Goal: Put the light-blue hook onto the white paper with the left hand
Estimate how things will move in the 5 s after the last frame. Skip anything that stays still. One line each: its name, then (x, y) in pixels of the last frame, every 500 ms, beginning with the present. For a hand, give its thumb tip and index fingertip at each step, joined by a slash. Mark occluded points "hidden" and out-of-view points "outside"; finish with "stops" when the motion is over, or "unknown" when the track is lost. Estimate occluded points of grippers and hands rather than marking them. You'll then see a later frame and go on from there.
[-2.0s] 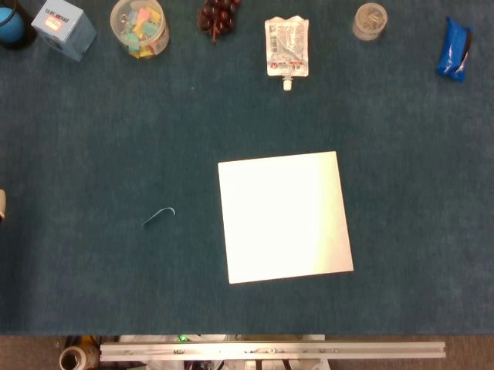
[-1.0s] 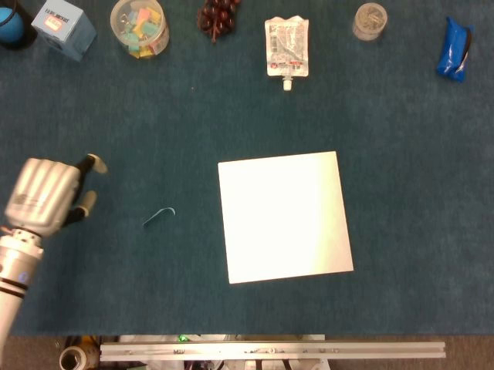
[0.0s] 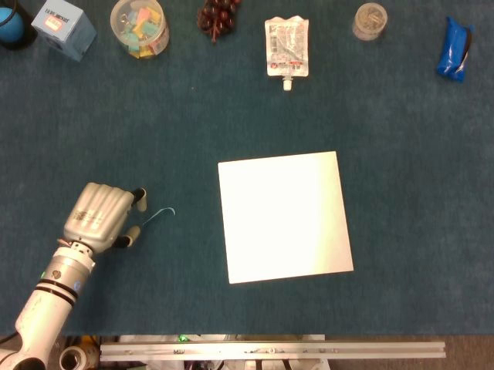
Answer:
light-blue hook: (160, 214) (160, 214) (160, 214) (160, 214) (160, 214) (160, 214) (160, 213) (162, 212) (170, 212) (180, 214) (218, 211)
left robot hand: (137, 227)/(143, 210) (147, 228)/(151, 207) (157, 226)/(159, 205) (152, 225)/(158, 205) (151, 224)/(159, 207) (154, 222)/(159, 210) (157, 218)/(161, 210) (158, 214)/(163, 211) (166, 213)/(171, 211) (178, 212)/(183, 210) (216, 210)/(221, 207)

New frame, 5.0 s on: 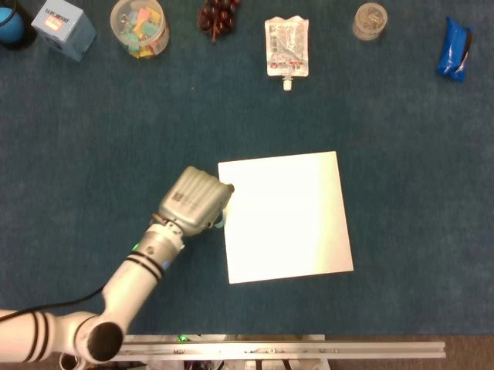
light-blue hook: (218, 211) (249, 207) hidden (253, 203) (253, 203) (252, 203) (249, 207) (249, 207) (250, 206) (252, 204) (254, 203)
left robot hand: (216, 210)/(221, 207) (246, 207)/(251, 204) (254, 208)/(261, 203) (249, 215)/(258, 211) (244, 211)/(252, 209) (241, 214)/(250, 212) (240, 216)/(249, 214) (238, 215)/(249, 214) (239, 213)/(249, 212) (240, 211)/(251, 210) (243, 211)/(253, 209)

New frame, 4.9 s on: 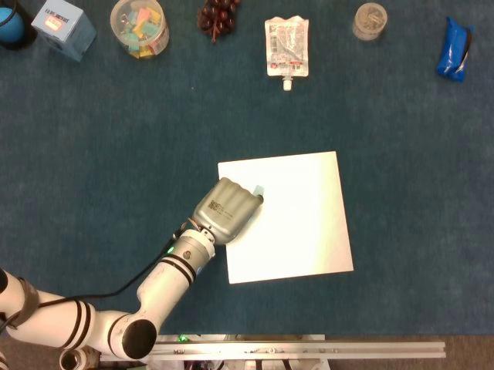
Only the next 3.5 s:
left robot hand: (243, 210)/(252, 209) (245, 211)/(253, 210) (245, 213)/(254, 211) (242, 215)/(251, 213) (238, 216)/(248, 212) (222, 216)/(234, 205) (205, 224)/(221, 198) (134, 171)/(151, 141)

